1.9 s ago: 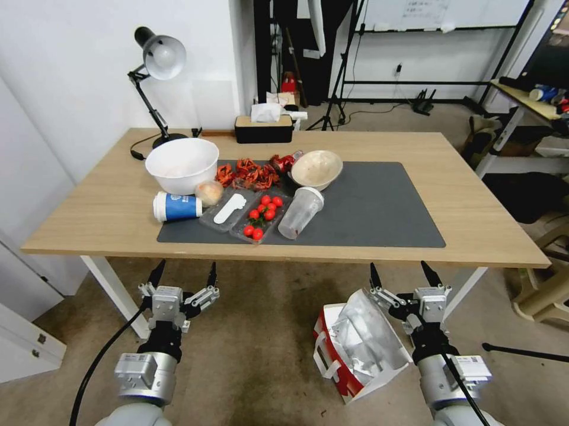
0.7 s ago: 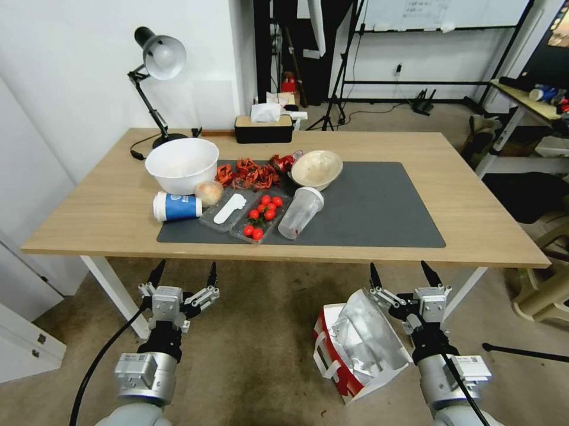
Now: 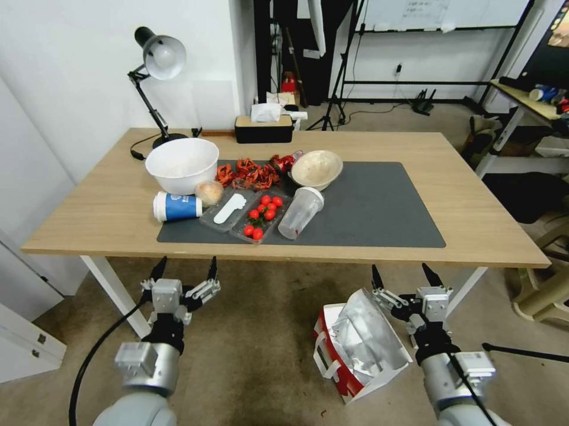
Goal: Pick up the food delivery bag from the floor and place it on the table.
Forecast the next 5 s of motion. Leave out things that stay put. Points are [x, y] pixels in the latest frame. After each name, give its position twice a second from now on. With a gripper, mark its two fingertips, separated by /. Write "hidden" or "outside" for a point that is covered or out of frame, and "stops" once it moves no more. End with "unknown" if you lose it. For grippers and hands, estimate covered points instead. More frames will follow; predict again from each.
red and white food delivery bag: [360, 345] [360, 345] [360, 345] [360, 345] [361, 344] [362, 342] [363, 340] [365, 338] [367, 336] [368, 334] [369, 332]
robot's left gripper: [168, 257]/[216, 257] [191, 250]/[232, 243] [195, 260]/[234, 250] [191, 266]/[230, 255] [187, 266]/[227, 256] [182, 267]/[224, 259] [177, 270]/[219, 264] [175, 271]/[217, 265] [179, 274]/[220, 269] [183, 277]/[224, 274] [187, 278]/[228, 277]
robot's right gripper: [423, 265]/[375, 267] [430, 277]/[384, 275] [431, 275]/[385, 273] [432, 272]/[386, 271] [430, 272]/[384, 270] [435, 269]/[387, 268] [431, 275]/[384, 275] [429, 271]/[383, 274] [429, 273]/[383, 276] stops

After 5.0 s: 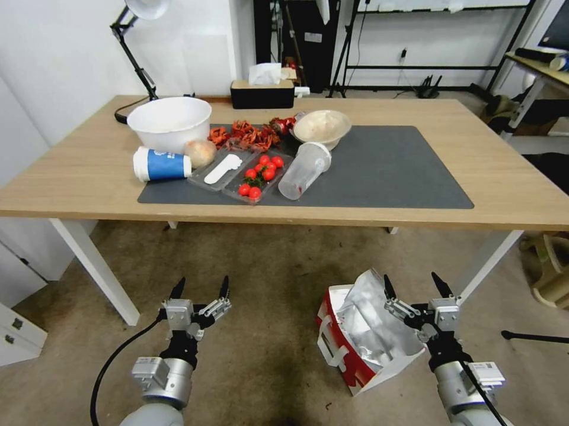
red and white food delivery bag: [369, 332] [371, 329] [373, 327] [374, 324] [375, 321] [377, 319] [379, 316] [381, 313] [383, 310] [386, 307] [389, 303]

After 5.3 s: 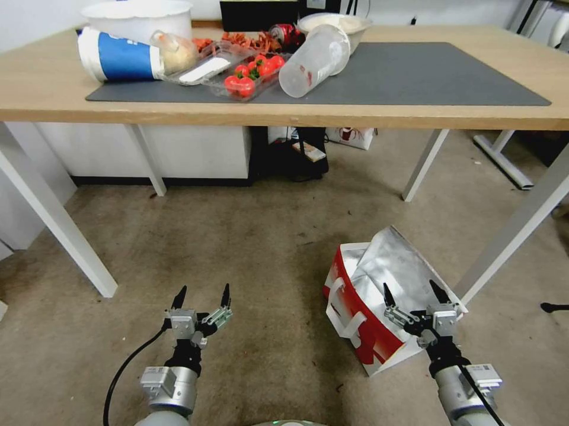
red and white food delivery bag: [390, 300] [390, 301] [390, 301] [390, 302] [390, 303] [389, 303] [388, 305] [387, 312] [386, 319] [391, 337] [390, 345]
robot's left gripper: [188, 286]/[229, 284] [187, 284]/[228, 283] [187, 282]/[229, 281] [185, 285]/[227, 283] [181, 286]/[223, 283] [178, 286]/[220, 283] [177, 285]/[220, 282] [174, 283]/[217, 279] [171, 281]/[213, 275] [169, 279]/[212, 273] [167, 278]/[210, 272]
robot's right gripper: [430, 282]/[385, 284] [435, 273]/[390, 278] [454, 246]/[418, 262] [451, 274]/[421, 294] [441, 283]/[413, 300] [430, 290]/[418, 297] [427, 292]/[426, 292] [406, 275]/[406, 275] [402, 266]/[402, 266] [403, 278]/[403, 278] [401, 282]/[401, 282]

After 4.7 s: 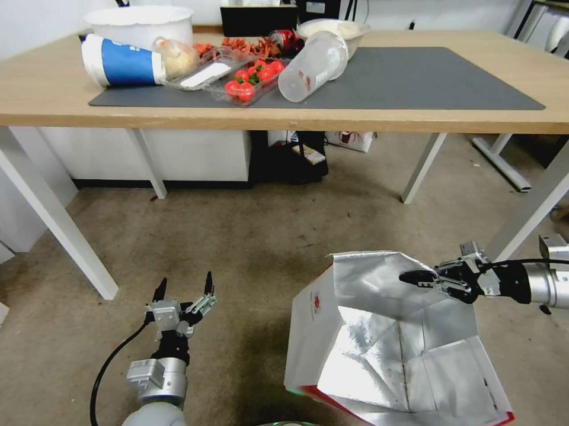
red and white food delivery bag: [395, 346] [387, 344] [386, 353] [382, 356] [383, 359] stops
robot's right gripper: [402, 279]/[402, 279] [400, 283]/[400, 283] [396, 289]/[396, 290] [393, 291]/[393, 291] stops

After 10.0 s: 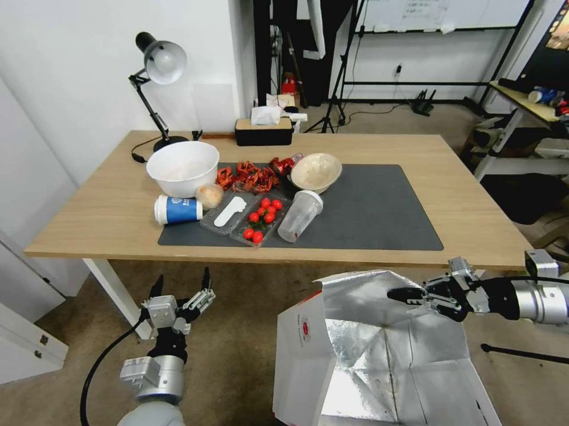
red and white food delivery bag: [384, 364] [398, 362] [407, 296] [407, 204] [428, 119] [432, 144] [430, 162] [425, 164] [420, 168] stops
robot's left gripper: [165, 275]/[208, 268] [163, 275]/[206, 267] [163, 274]/[206, 266] [163, 275]/[207, 266] [159, 276]/[204, 268] [159, 278]/[204, 270] [161, 280]/[206, 271] [162, 280]/[207, 272] [160, 281]/[206, 273] [154, 274]/[200, 265] [152, 269]/[200, 261]
robot's right gripper: [391, 296]/[391, 296] [401, 283]/[401, 284] [426, 230]/[426, 230] [453, 138]/[453, 138] [500, 72]/[500, 72] [501, 128]/[501, 128] [492, 157]/[492, 157] [489, 153]/[486, 150] [498, 151]/[478, 136] [538, 106]/[495, 97] [508, 124]/[454, 130]

